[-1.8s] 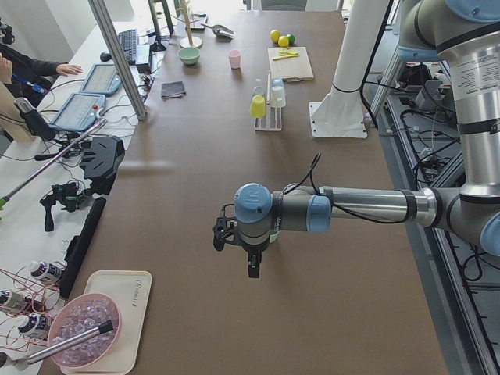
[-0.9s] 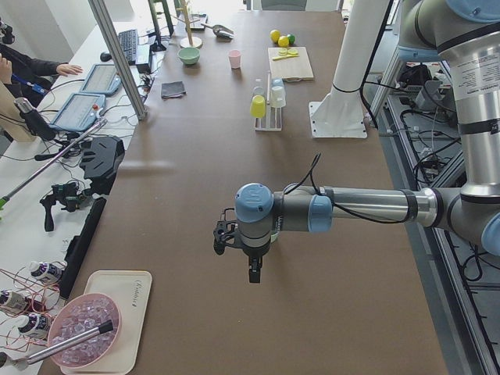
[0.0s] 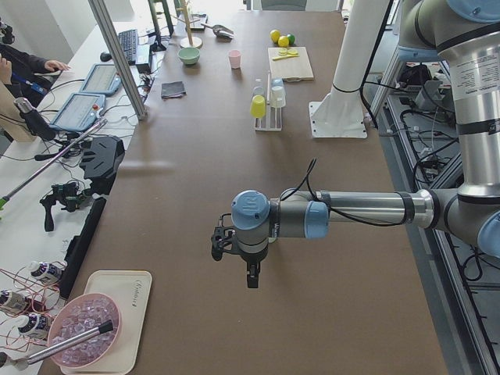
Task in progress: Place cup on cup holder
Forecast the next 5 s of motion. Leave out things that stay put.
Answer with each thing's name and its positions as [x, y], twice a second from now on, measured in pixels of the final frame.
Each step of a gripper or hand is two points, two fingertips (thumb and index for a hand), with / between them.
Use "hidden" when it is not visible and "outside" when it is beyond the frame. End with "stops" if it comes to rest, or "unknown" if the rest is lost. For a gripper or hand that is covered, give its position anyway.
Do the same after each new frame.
hand on the right: [60, 70]/[70, 68] [13, 59]/[9, 56] [8, 59]/[3, 55] [7, 59]/[2, 55] [6, 61]/[2, 58] [5, 62]/[1, 60] [4, 63]/[1, 61] outside outside outside outside
robot's left gripper: [254, 282]/[256, 253] [251, 283]/[253, 254] [240, 268]/[246, 241] [231, 258]/[240, 232] [225, 235]/[237, 215] [224, 207]/[239, 193] [240, 197]/[258, 188] [252, 200]/[272, 194] [257, 206]/[278, 201] [259, 215]/[281, 210] [263, 228]/[285, 223]
robot's right gripper: [245, 5]/outside [245, 5]/outside [245, 5]/outside [244, 4]/outside [243, 4]/outside [243, 4]/outside [242, 6]/outside [244, 17]/[244, 10] [241, 29]/[238, 22] [238, 37]/[234, 29] [232, 44]/[227, 36]

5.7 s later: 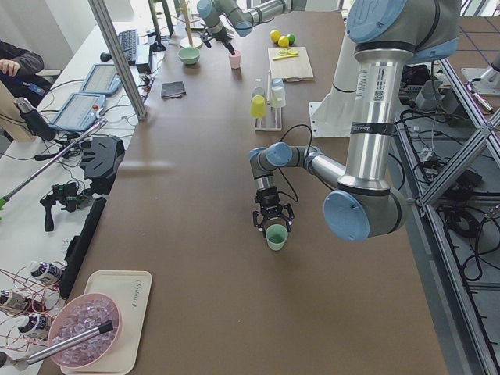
green cup: [276, 237] [277, 238] [277, 239] [278, 241] [276, 243] [260, 240] [244, 236] [226, 221] [212, 204] [212, 196] [211, 187]
robot's left gripper: [266, 238]/[288, 233] [267, 244]/[289, 239] [267, 249]/[289, 244] [267, 252]/[290, 247] [268, 254]/[290, 249] [263, 252]/[281, 248] [235, 244]/[254, 243] [207, 221]/[226, 221] [198, 209]/[217, 209] [196, 201]/[213, 200] [198, 191]/[214, 187]
robot's right gripper: [234, 55]/[227, 46] [236, 59]/[226, 51] [233, 58]/[221, 52] [236, 62]/[224, 57] [238, 63]/[226, 58] [240, 63]/[227, 60] [240, 63]/[227, 60] [241, 63]/[228, 61] [240, 61]/[227, 60] stops

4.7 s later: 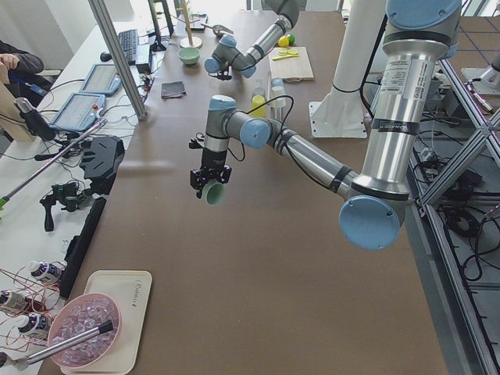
green cup: [213, 192] [208, 181] [204, 170] [207, 152] [220, 130] [246, 114] [273, 99] [278, 94] [278, 92] [277, 91] [277, 96]
pink cup: hidden hidden hidden hidden [228, 49] [222, 46] [216, 44] [209, 43] [203, 43] [197, 43] [196, 45]
hand on the right: [9, 63]/[4, 65] [10, 64]/[4, 66] [10, 65]/[5, 67] [9, 64]/[4, 66] [7, 61]/[3, 63] [5, 58]/[2, 60] [2, 55]/[0, 58] outside outside outside outside
robot's left gripper: [199, 198]/[215, 194] [197, 184]/[213, 179] [190, 175]/[206, 171] [197, 153]/[213, 149] [210, 129]/[226, 127] [237, 106]/[253, 106] [267, 95]/[282, 94] [278, 87]/[293, 86] [277, 81]/[291, 80] [275, 82]/[288, 81] [273, 86]/[286, 85]
robot's right gripper: [241, 58]/[228, 57] [241, 57]/[229, 57] [240, 57]/[230, 56] [239, 51]/[229, 50] [235, 48]/[225, 46] [226, 49]/[216, 48] [223, 44]/[212, 45] [220, 40]/[209, 41] [213, 41]/[202, 40] [205, 46]/[194, 42] [204, 49]/[193, 44]

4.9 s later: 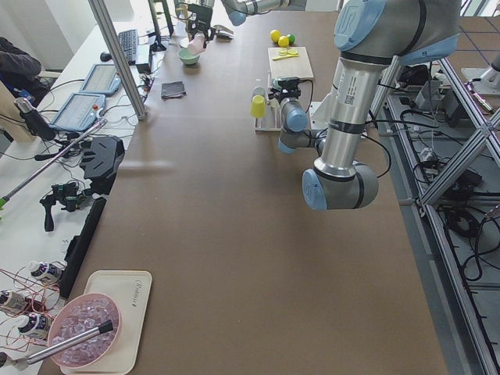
green cup: [277, 96] [277, 98] [278, 100] [278, 102] [278, 103] [278, 106] [278, 107] hidden hidden [279, 105] [279, 105]
pink cup: [196, 45] [199, 44] [206, 46] [215, 55] [226, 62] [233, 64] [245, 68] [251, 71] [255, 72] stops
robot's left gripper: [273, 86]/[287, 84] [273, 88]/[286, 87] [273, 89]/[287, 88] [274, 90]/[287, 88] [274, 90]/[287, 89] [272, 91]/[290, 89] [272, 90]/[290, 88] [264, 84]/[282, 82] [249, 76]/[268, 74] [229, 94]/[248, 90] [216, 143]/[235, 136]
robot's right gripper: [204, 48]/[193, 44] [207, 49]/[195, 45] [211, 47]/[199, 43] [218, 56]/[206, 52] [233, 65]/[221, 62] [240, 66]/[228, 63] [252, 70]/[240, 68] [258, 73]/[246, 71] [260, 75]/[248, 73] stops

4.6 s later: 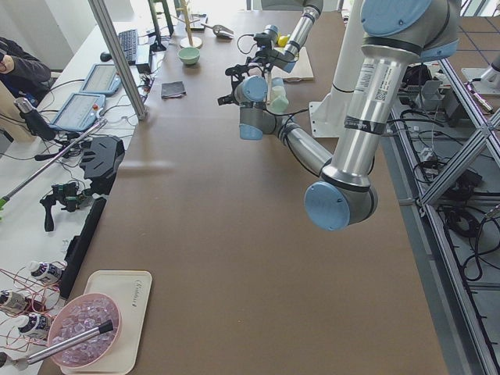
pink cup: [255, 73] [255, 73] [255, 79] [257, 84] stops
hand on the right: [6, 66]/[2, 70] [6, 66]/[2, 69] [6, 66]/[2, 69] [6, 64]/[2, 67] [6, 61]/[2, 64] [7, 55]/[2, 57] [9, 49]/[2, 50] [9, 47]/[3, 48] [9, 60]/[4, 62] [10, 59]/[5, 59] [12, 56]/[5, 53]
robot's left gripper: [224, 103]/[244, 99] [216, 153]/[234, 145] [214, 185]/[230, 174] [216, 203]/[229, 189] [214, 222]/[224, 205] [232, 246]/[233, 220] [238, 256]/[236, 229] [235, 255]/[236, 227] [236, 256]/[237, 228] [237, 256]/[238, 229] [237, 260]/[237, 232]
robot's right gripper: [261, 76]/[249, 74] [262, 76]/[249, 74] [262, 74]/[248, 72] [262, 72]/[245, 69] [257, 64]/[240, 62] [253, 53]/[238, 53] [243, 39]/[233, 38] [233, 24]/[230, 22] [235, 16]/[237, 11] [249, 8]/[253, 2] [254, 2]/outside

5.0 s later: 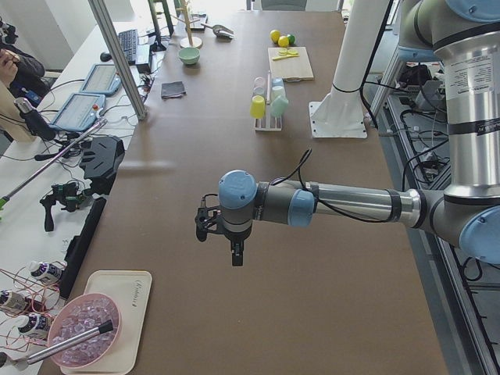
hand on the right: [12, 56]/[5, 52] [13, 53]/[6, 50] [13, 49]/[7, 48] [14, 48]/[8, 47] [15, 42]/[9, 41] [17, 32]/[10, 29] [18, 45]/[11, 41] [18, 68]/[11, 65] outside outside outside
robot's left gripper: [237, 260]/[237, 232] [236, 262]/[237, 234] [233, 265]/[236, 237] [234, 270]/[238, 243] [236, 274]/[239, 247] [237, 275]/[240, 247] stops

